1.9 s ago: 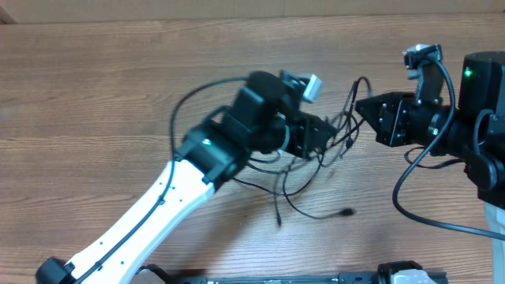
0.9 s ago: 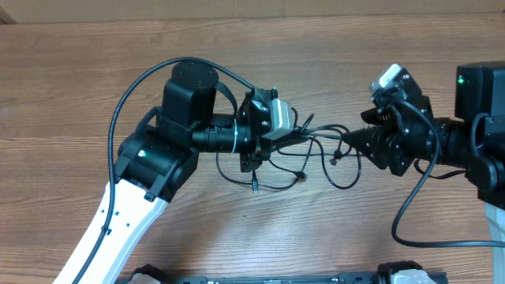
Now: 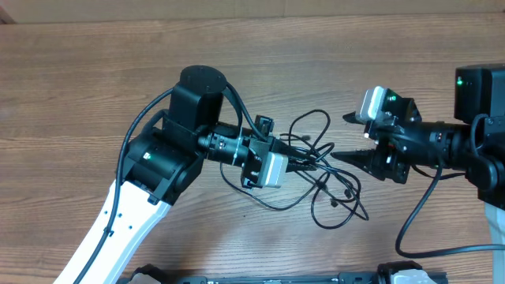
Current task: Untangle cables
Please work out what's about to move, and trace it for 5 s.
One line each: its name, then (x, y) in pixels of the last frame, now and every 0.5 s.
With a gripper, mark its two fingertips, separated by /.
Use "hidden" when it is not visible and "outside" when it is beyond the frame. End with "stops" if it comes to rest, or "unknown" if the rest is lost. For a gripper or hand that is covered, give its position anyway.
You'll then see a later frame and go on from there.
short black cable: (324, 170) (325, 175) (323, 172) (317, 157) (314, 159) (312, 166) (310, 172) (305, 145) (306, 125) (311, 122) (321, 141)
long black cable with silver plug: (292, 177) (289, 179) (286, 180) (281, 180) (278, 181) (275, 183) (273, 185) (275, 173) (276, 157) (277, 151) (280, 169)
black USB cable with silver plug: (327, 177) (327, 182) (323, 182) (312, 175) (307, 178) (305, 183) (302, 188) (300, 161) (309, 135) (318, 124) (324, 154)
robot's left gripper: (316, 165)/(315, 165) (320, 167)/(320, 167) (312, 127)/(314, 150) (269, 97)/(277, 128) (285, 110)/(283, 160) (304, 129)/(293, 189) (326, 135)/(320, 181) (309, 114)/(309, 114) (306, 96)/(306, 96) (311, 90)/(311, 90) (330, 100)/(340, 105)
robot's right gripper: (334, 152)/(343, 121) (329, 152)/(330, 148) (331, 132)/(331, 132) (331, 129)/(331, 129) (327, 157)/(327, 157) (326, 146)/(326, 146) (326, 148)/(326, 148) (326, 151)/(326, 151) (332, 147)/(350, 122) (330, 140)/(350, 117) (328, 126)/(328, 126)

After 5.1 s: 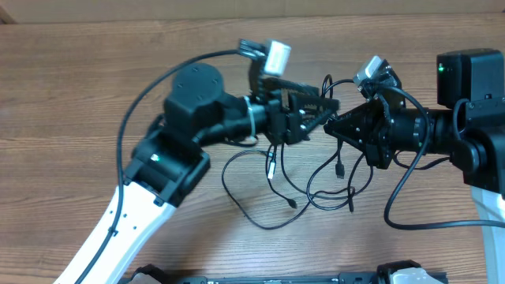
short black cable: (324, 146) (320, 134) (314, 138) (307, 143) (300, 152) (285, 141) (293, 135) (306, 140) (310, 143) (308, 146) (295, 133)
long black cable with silver plug: (280, 174) (276, 162) (276, 163) (277, 165) (278, 168) (270, 162) (271, 160) (275, 161) (277, 163) (278, 164) (272, 163)
black USB cable with silver plug: (325, 162) (324, 154) (324, 156) (317, 159) (313, 165) (300, 141) (303, 135) (309, 140) (310, 142) (307, 142) (296, 138)
robot's left gripper: (319, 93)/(337, 103) (263, 89)/(269, 110) (261, 77)/(287, 94) (276, 81)/(297, 105) (303, 104)/(308, 115) (294, 97)/(294, 97) (291, 92)/(291, 92) (310, 94)/(310, 94) (317, 99)/(317, 99) (316, 96)/(316, 96) (278, 67)/(278, 67)
robot's right gripper: (328, 126)/(328, 126) (328, 120)/(328, 120) (322, 132)/(322, 131) (317, 136)/(317, 136) (315, 143)/(315, 143) (315, 155)/(327, 120) (312, 136)/(321, 112) (314, 130)/(322, 112) (320, 119)/(320, 119) (320, 150)/(320, 150) (319, 164)/(319, 164)

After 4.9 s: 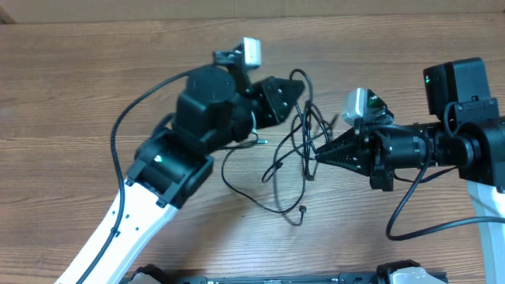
short black cable: (298, 136) (280, 120) (275, 115) (292, 126) (291, 125) (304, 125) (312, 126) (301, 125) (310, 132) (309, 140) (304, 135)
long black cable with silver plug: (272, 162) (272, 167) (276, 173) (285, 182) (286, 184) (289, 184) stops
black USB cable with silver plug: (300, 142) (283, 122) (279, 117) (296, 132) (294, 133) (305, 133) (312, 136) (301, 133) (309, 140) (308, 148) (304, 143)
robot's left gripper: (298, 82)/(298, 82) (255, 56)/(255, 56) (294, 93)/(294, 93) (305, 109)/(305, 109) (303, 104)/(303, 104) (314, 99)/(314, 99) (325, 112)/(326, 112) (314, 105)/(315, 105) (318, 119)/(318, 119) (320, 125)/(320, 125) (318, 116)/(318, 117)
robot's right gripper: (319, 158)/(319, 158) (320, 151)/(324, 138) (320, 116)/(353, 89) (317, 105)/(351, 77) (313, 104)/(345, 76) (311, 106)/(343, 77) (313, 107)/(345, 78) (318, 109)/(353, 77) stops

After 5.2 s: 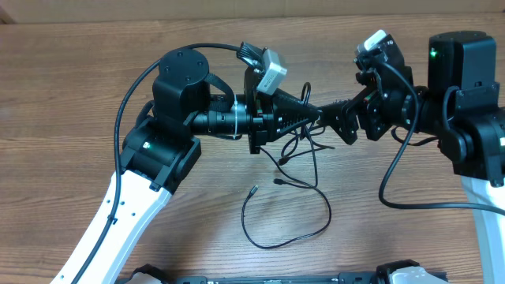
short black cable: (302, 133) (318, 133) (334, 123) (350, 122) (383, 117) (359, 107) (364, 118) (368, 123) (371, 130) (342, 123) (313, 113)
long black cable with silver plug: (289, 187) (292, 187) (290, 184) (293, 178) (310, 177) (301, 174) (301, 175) (302, 176) (304, 177) (295, 180) (284, 182)
black USB cable with silver plug: (302, 142) (317, 142) (330, 124) (346, 108) (377, 114) (349, 100) (358, 106) (363, 111) (367, 118) (331, 122) (302, 123)
robot's left gripper: (317, 113)/(317, 114) (331, 111)/(331, 112) (336, 118)/(336, 118) (317, 100)/(317, 100) (282, 93)/(282, 93) (300, 99)/(302, 127) (348, 104)/(352, 151) (378, 105)/(383, 153) (382, 122)/(382, 122) (340, 97)/(340, 97) (316, 117)/(316, 117)
robot's right gripper: (319, 111)/(355, 80) (318, 111)/(352, 80) (316, 100)/(352, 70) (357, 88)/(405, 76) (387, 85)/(436, 83) (354, 66)/(391, 56) (346, 69)/(378, 57) (347, 71)/(378, 59) (348, 75)/(381, 65) (381, 75)/(427, 75) (352, 87)/(388, 75)

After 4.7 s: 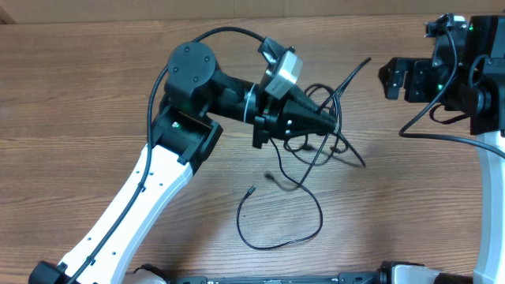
short black cable: (327, 118) (301, 108) (331, 126) (352, 114) (365, 119) (374, 133) (383, 146) (383, 142) stops
long black cable with silver plug: (288, 183) (281, 180) (286, 185) (293, 178) (302, 177) (311, 179) (320, 181) stops
black USB cable with silver plug: (316, 130) (291, 117) (313, 134) (345, 107) (367, 116) (385, 142) (402, 167) stops
robot's left gripper: (334, 126)/(334, 126) (300, 102)/(300, 103) (330, 128)/(330, 128) (354, 138)/(353, 138) (314, 141)/(313, 141) (259, 91)/(259, 91) (187, 58)/(187, 58) (206, 67)/(206, 74) (282, 80)/(280, 85) (286, 98)/(306, 92) (329, 128)/(352, 161)
robot's right gripper: (381, 74)/(427, 74) (342, 93)/(370, 75) (337, 79)/(356, 52) (348, 57)/(383, 44) (384, 46)/(431, 47) (424, 51)/(474, 60) (472, 59)/outside (465, 63)/outside (479, 73)/outside stops

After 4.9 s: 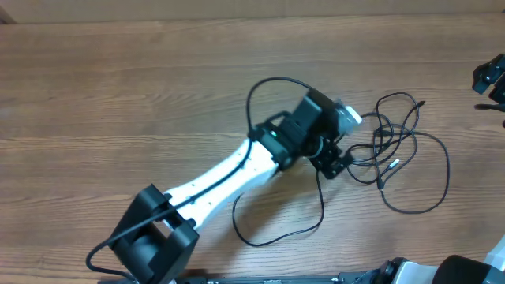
short black cable: (383, 138) (383, 138) (383, 138) (360, 114) (325, 99) (295, 89) (215, 106) (124, 142) (48, 186) (41, 203) (43, 205)
long black cable with silver plug: (320, 181) (320, 181) (320, 181) (309, 183) (289, 188) (272, 193) stops
black USB cable with silver plug: (404, 166) (404, 166) (404, 166) (399, 166) (367, 165) (338, 165) stops
robot's left gripper: (327, 129)/(351, 159) (335, 129)/(356, 161) (345, 153)/(354, 169) (351, 97)/(351, 97) (323, 62)/(323, 62) (285, 43)/(285, 43) (194, 55)/(194, 55) (61, 96)/(61, 96) outside outside (18, 156)/(46, 123)
robot's right gripper: (479, 71)/outside (479, 72)/outside (479, 72)/outside (472, 76)/outside (376, 81)/(408, 79) (328, 99)/(353, 86) (332, 103)/(360, 91) (334, 103)/(363, 92) (334, 105)/(363, 94) stops

